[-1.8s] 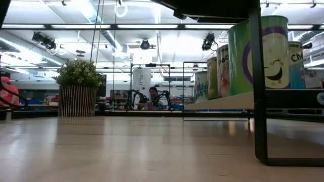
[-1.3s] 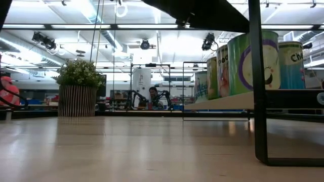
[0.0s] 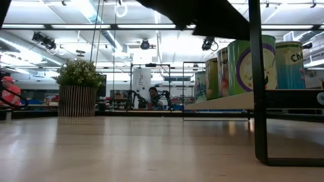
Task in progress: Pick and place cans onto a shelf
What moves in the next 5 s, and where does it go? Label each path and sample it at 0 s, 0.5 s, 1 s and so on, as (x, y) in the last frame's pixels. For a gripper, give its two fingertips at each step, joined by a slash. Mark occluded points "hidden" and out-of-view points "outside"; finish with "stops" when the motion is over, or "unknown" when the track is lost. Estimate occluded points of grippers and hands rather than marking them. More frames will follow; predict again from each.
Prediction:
robot's left gripper: (240, 30)/(258, 33) (199, 41)/(200, 49) (163, 44)/(164, 49) (143, 13)/(144, 6) (134, 22)/(135, 17) (132, 15)/(133, 9) stops
robot's right gripper: outside outside outside/(252, 6) outside outside outside outside outside outside outside outside

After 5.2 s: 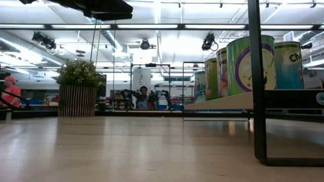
short teal can: hidden hidden hidden (312, 9) (304, 9) (299, 24) (288, 50) (277, 71) stops
robot's left gripper: (132, 16)/(133, 10) (133, 14)/(132, 8) (133, 14)/(132, 7) (133, 17)/(132, 8) (131, 22)/(130, 14) (125, 17)/(121, 8) (124, 18)/(119, 9) stops
robot's right gripper: outside outside outside outside outside/(313, 20) (278, 21)/(320, 43) (258, 38)/(303, 58) (244, 51)/(292, 73) (250, 33)/(295, 58) outside/(271, 23) outside/(228, 14)

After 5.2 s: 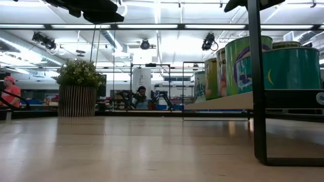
short teal can: (277, 72) (277, 72) (277, 72) (277, 72) (277, 72) (277, 72) (279, 73) (281, 74) (283, 75) stops
robot's left gripper: (124, 19)/(118, 8) outside (126, 26)/(111, 5) (149, 49)/(142, 33) (183, 60)/(189, 46) (215, 77)/(232, 67) (221, 71)/(248, 63) (216, 76)/(243, 74) (228, 74)/(254, 62) (215, 64)/(236, 63) (178, 35)/(183, 27)
robot's right gripper: outside/(225, 11) outside outside outside outside/(233, 4) outside/(242, 6) outside/(245, 8) outside/(251, 12) (267, 1)/(258, 14) (267, 10)/(257, 23) (266, 18)/(255, 29)

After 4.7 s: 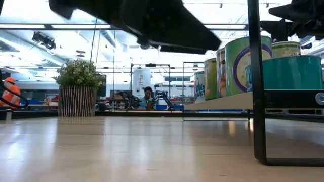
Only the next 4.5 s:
robot's left gripper: (207, 51)/(222, 46) (158, 32)/(160, 21) (112, 27)/(111, 11) (94, 28)/(92, 12) (87, 43)/(82, 32) (82, 42)/(67, 28) stops
robot's right gripper: (266, 13)/(257, 25) (265, 20)/(255, 31) (258, 25)/(251, 34) stops

